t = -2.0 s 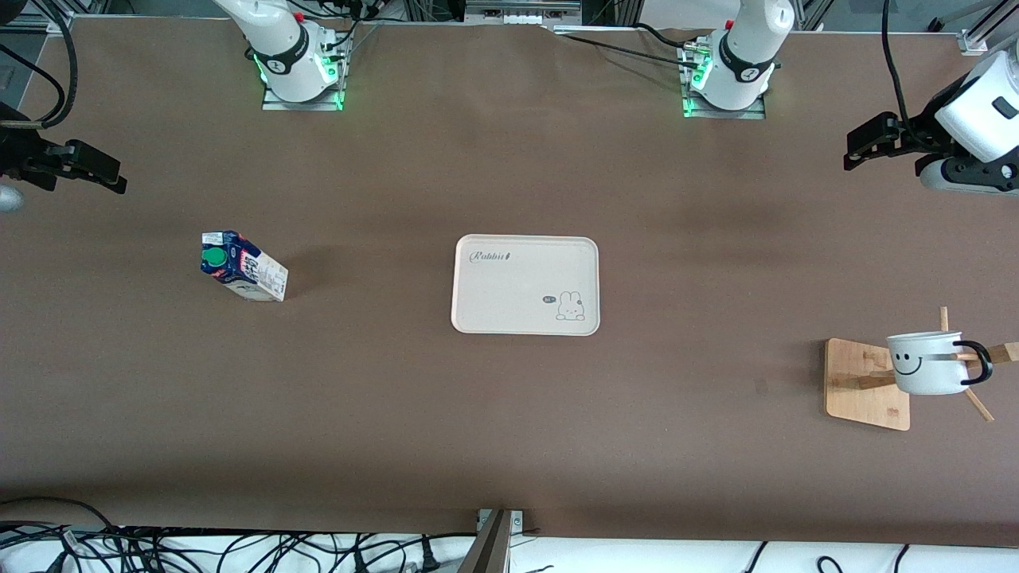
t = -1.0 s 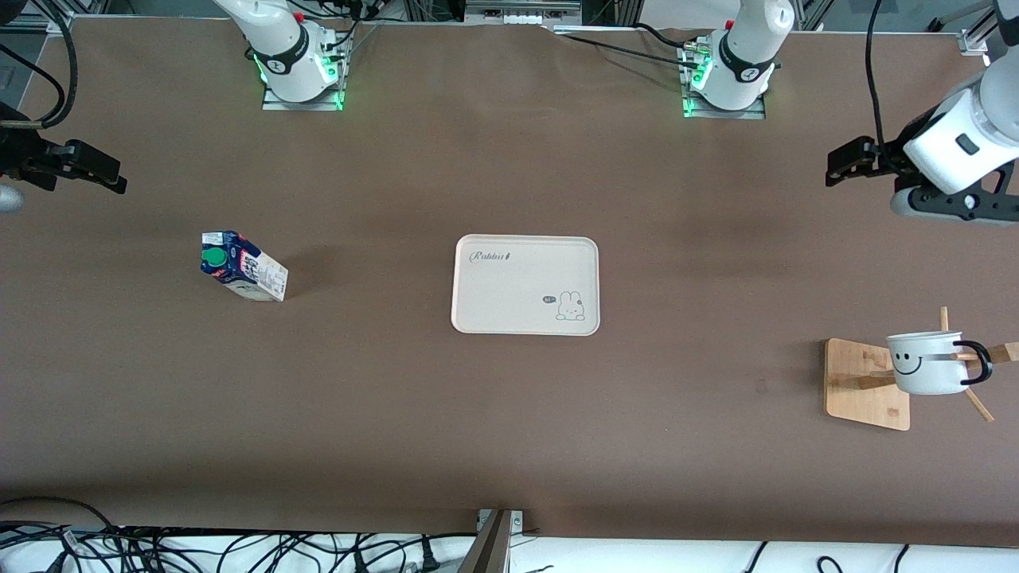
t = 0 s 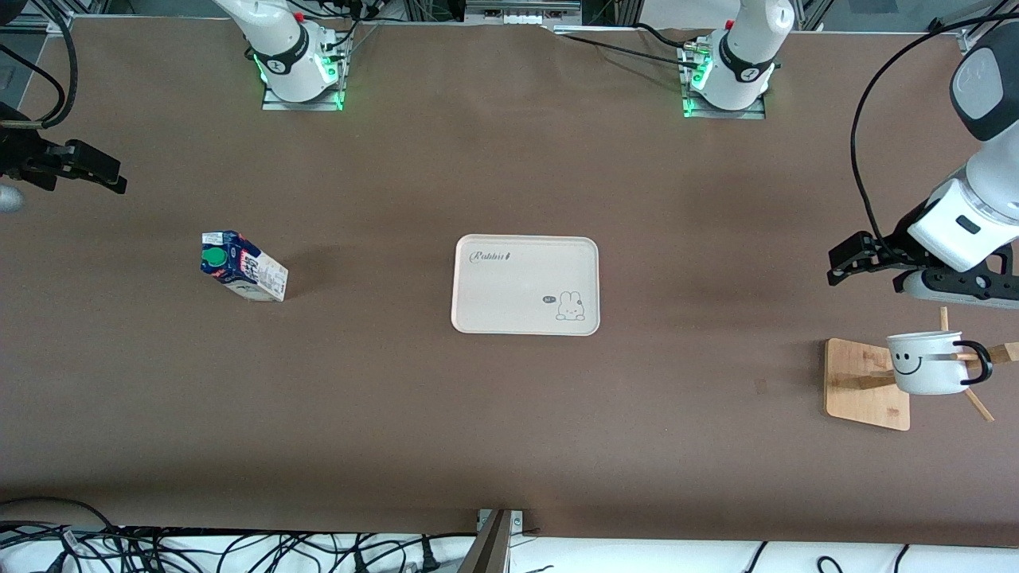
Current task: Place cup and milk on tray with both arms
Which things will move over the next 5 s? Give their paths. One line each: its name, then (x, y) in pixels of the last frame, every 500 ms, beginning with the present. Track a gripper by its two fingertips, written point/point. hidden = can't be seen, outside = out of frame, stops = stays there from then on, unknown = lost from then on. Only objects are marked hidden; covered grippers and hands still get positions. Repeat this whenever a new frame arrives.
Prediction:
robot's left gripper: (831, 280)/(892, 287) (844, 302)/(902, 307) (838, 305)/(895, 307) (852, 289)/(910, 290) (851, 287)/(907, 286) (848, 285)/(904, 282) (848, 296)/(903, 293) (861, 310)/(918, 306) (872, 321)/(930, 318) (868, 334)/(926, 331) (873, 348)/(932, 346)

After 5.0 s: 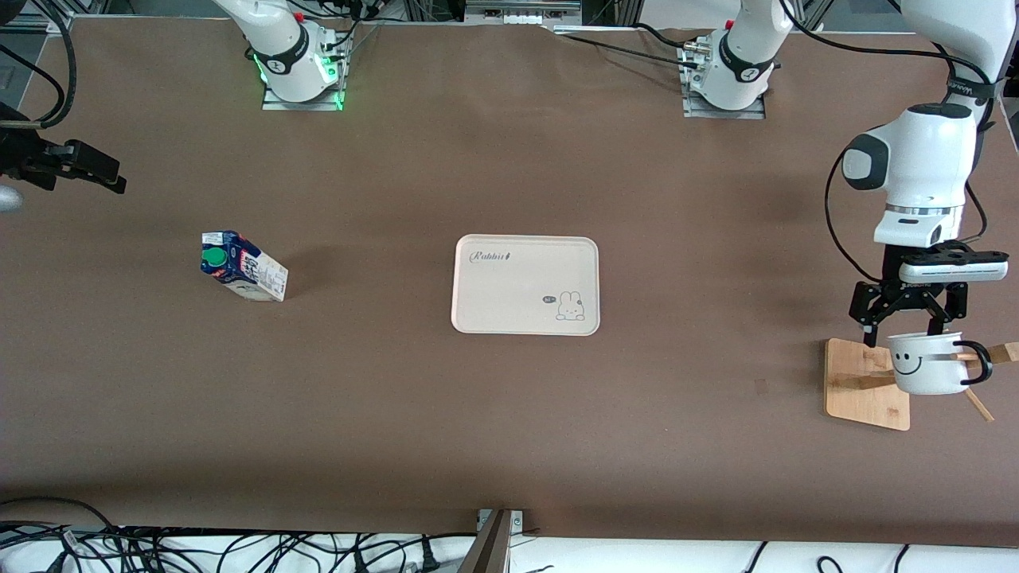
white smiley mug: (933, 363) (933, 364) (934, 367) (941, 370) (942, 372) (926, 374) (890, 371) (809, 352) (750, 329) (737, 310) (724, 290)
robot's left gripper: (872, 347)/(931, 345) (876, 355)/(936, 353) (884, 360)/(937, 360) (906, 365)/(920, 365) (905, 365)/(910, 365) (888, 366)/(893, 366) (862, 364)/(867, 364) (772, 345)/(776, 346) (727, 310)/(732, 311) (715, 284)/(719, 284) (709, 270)/(714, 270)

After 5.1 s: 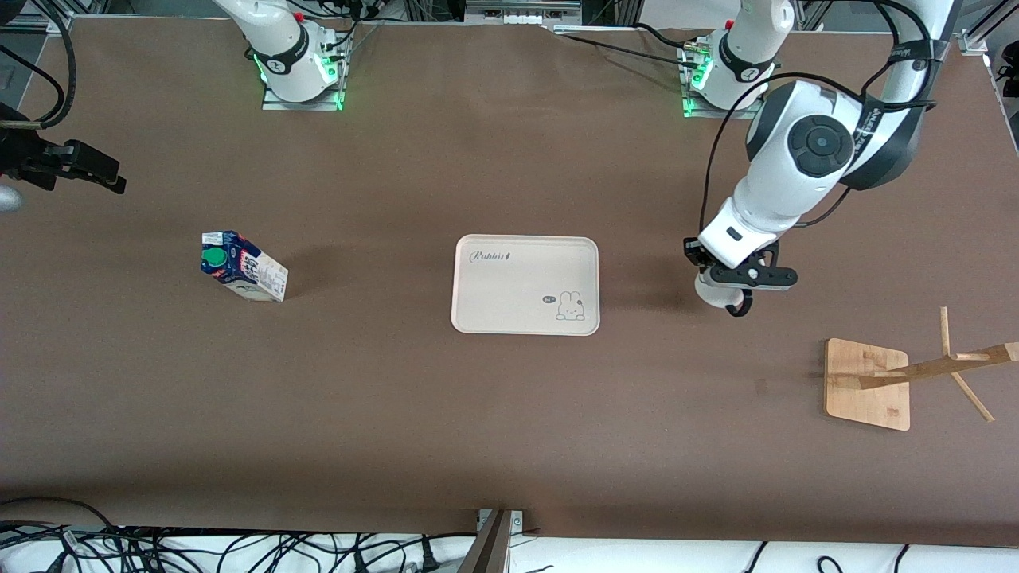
white smiley mug: (721, 286) (675, 285) (633, 283) (614, 279) (598, 275) (587, 272) (579, 269) (576, 267) (573, 267) hidden (573, 267)
robot's left gripper: (702, 269)/(707, 269) (653, 266)/(657, 266) (614, 266)/(618, 267) (594, 256)/(598, 256) (578, 270)/(582, 270) (554, 268)/(558, 268) (552, 262)/(556, 263) (551, 262)/(554, 262) (547, 263)/(554, 264) (530, 268)/(567, 271) (566, 250)/(617, 252)
robot's right gripper: (56, 184)/(120, 187) (56, 184)/(120, 187) (56, 184)/(120, 187) (56, 184)/(120, 187) (56, 184)/(120, 187) (56, 184)/(120, 187) (56, 184)/(120, 187) (58, 183)/(122, 186) (74, 191)/(136, 194) (104, 219)/(162, 221) (155, 251)/(207, 251)

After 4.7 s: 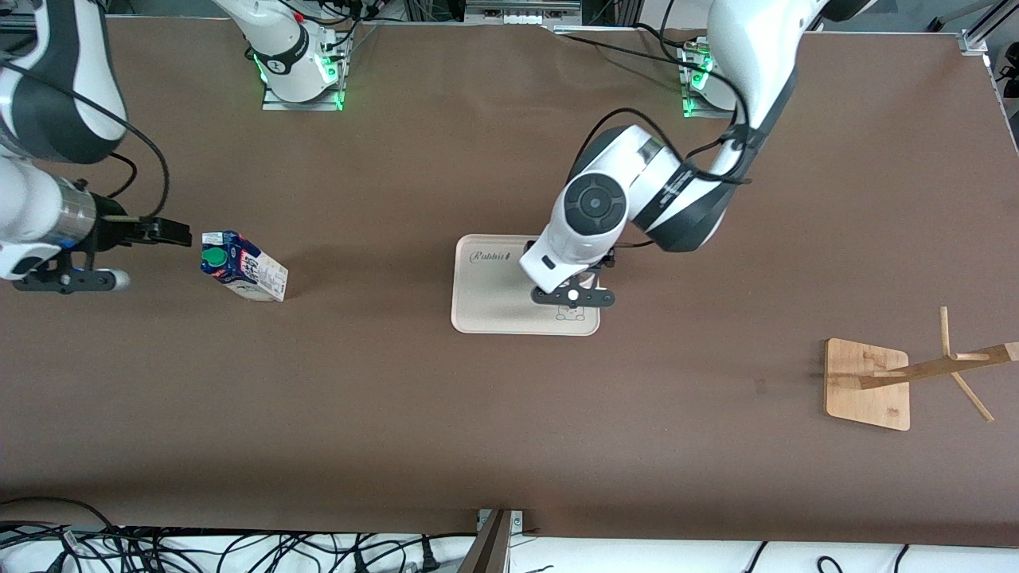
blue and white milk carton: (245, 267) (245, 267) (245, 267) (244, 271) (255, 276) (322, 278) (427, 268) (478, 264) stops
robot's left gripper: (542, 261)/(590, 263) (582, 241)/(635, 243) (685, 253)/(744, 252) (755, 261)/(818, 256) (810, 251)/(868, 243) (826, 248)/(886, 248) (813, 248)/(874, 249) (835, 265)/(896, 261) (850, 261)/(907, 255) (846, 258)/(906, 258) (829, 247)/(895, 249)
robot's right gripper: (132, 240)/(187, 241) (174, 255)/(223, 255) (195, 249)/(242, 249) (213, 254)/(239, 254) (215, 265)/(237, 264) (290, 255)/(319, 255) (395, 243)/(422, 242) (453, 242)/(479, 241) (451, 252)/(476, 250) (443, 252)/(486, 249) (437, 251)/(486, 248)

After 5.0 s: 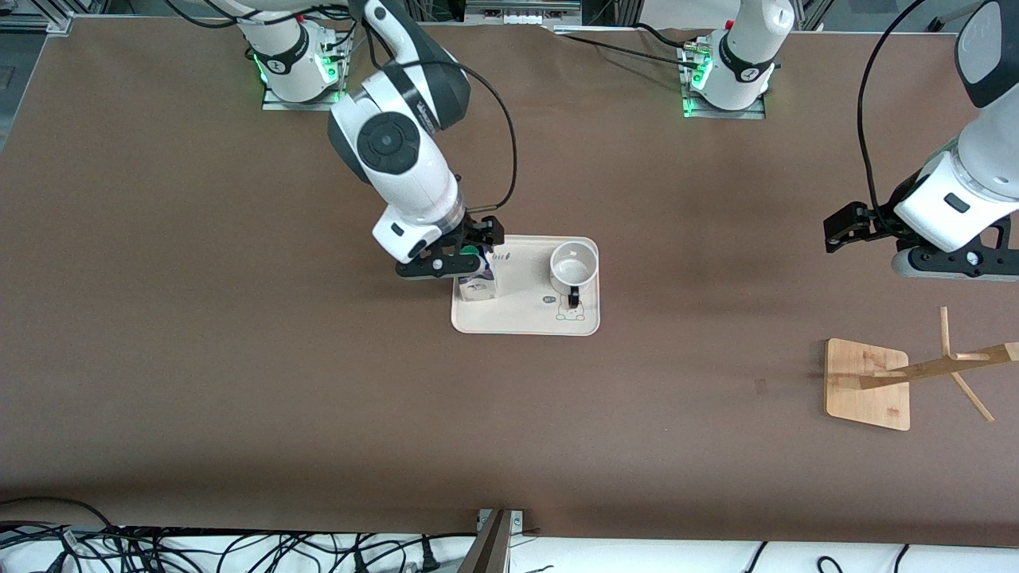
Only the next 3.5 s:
robot's left gripper: (829, 247)/(894, 249) (830, 246)/(895, 246) (842, 229)/(910, 229) (828, 196)/(895, 198) (859, 204)/(925, 210) (872, 197)/(938, 204) stops
robot's right gripper: (439, 252)/(488, 249) (344, 245)/(400, 241) (215, 266)/(273, 255) (149, 244)/(206, 232) (111, 238)/(169, 228) (106, 202)/(165, 196) (63, 183)/(124, 182) (71, 192)/(132, 190)

